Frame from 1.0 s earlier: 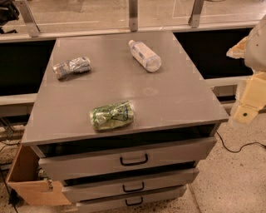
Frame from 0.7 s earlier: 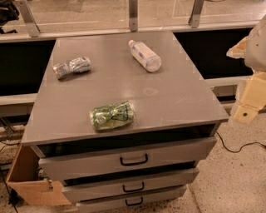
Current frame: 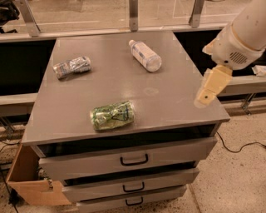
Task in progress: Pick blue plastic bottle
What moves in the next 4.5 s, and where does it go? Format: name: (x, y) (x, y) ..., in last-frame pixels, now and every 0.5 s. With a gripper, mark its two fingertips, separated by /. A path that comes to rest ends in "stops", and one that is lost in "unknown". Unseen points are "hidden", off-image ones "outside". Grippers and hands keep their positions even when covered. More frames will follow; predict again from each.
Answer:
clear plastic bottle with blue and white label: (146, 56) (146, 56) (146, 56) (146, 56) (146, 56) (145, 56) (144, 56) (143, 54) (142, 49) (145, 46)
robot gripper: (199, 106)/(197, 100) (168, 87)/(167, 82) (148, 77)/(147, 72) (142, 69)/(142, 64) (141, 67)/(141, 63) (139, 67)/(142, 61) (137, 66)/(143, 60) (136, 65)/(144, 57) (139, 60)/(145, 52) (144, 59)/(149, 50)

